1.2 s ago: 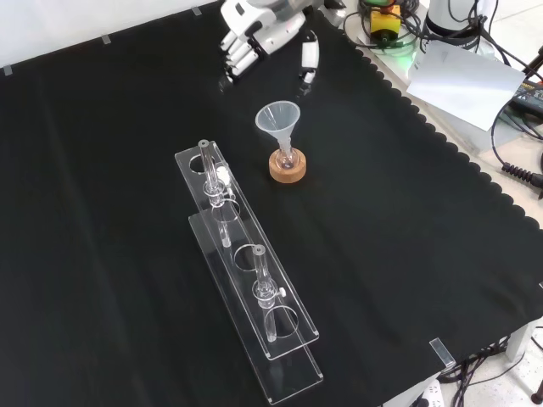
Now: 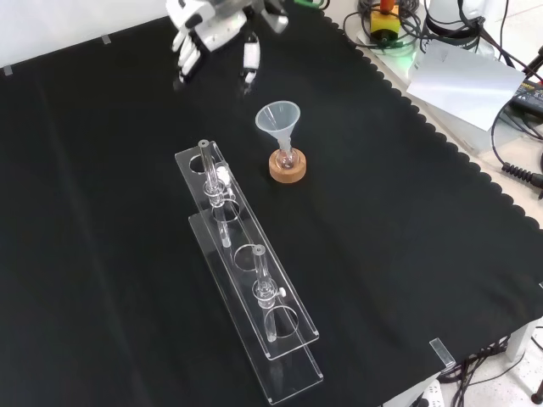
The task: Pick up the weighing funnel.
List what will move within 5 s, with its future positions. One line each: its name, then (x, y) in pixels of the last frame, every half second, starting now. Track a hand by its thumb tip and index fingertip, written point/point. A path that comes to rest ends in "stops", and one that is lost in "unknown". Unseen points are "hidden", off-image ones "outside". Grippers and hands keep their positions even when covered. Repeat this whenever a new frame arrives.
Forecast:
white five-fingered robot hand: (244, 92)/(178, 86) (227, 111)/(166, 109) (224, 122)/(165, 124) (229, 138)/(174, 142) (232, 150)/(182, 153) (234, 159)/(189, 160) (237, 164)/(193, 166) (238, 167)/(194, 169) (239, 170)/(196, 172) (239, 174)/(198, 176) (239, 177)/(200, 178)

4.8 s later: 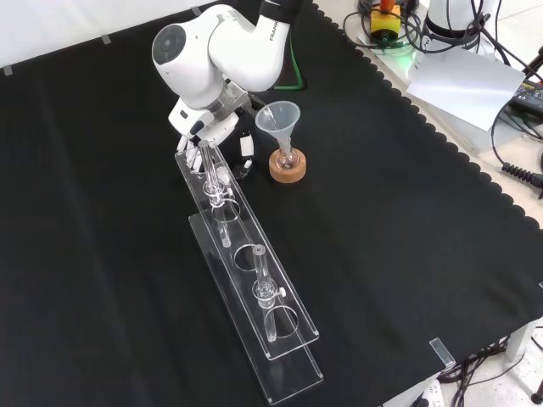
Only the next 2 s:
glass weighing funnel with white powder: (224, 180) (224, 181) (220, 174) (214, 147) (210, 131)
white five-fingered robot hand: (238, 176)/(199, 177) (240, 178)/(201, 180) (237, 171)/(198, 174) (233, 145)/(192, 146) (231, 130)/(189, 129)

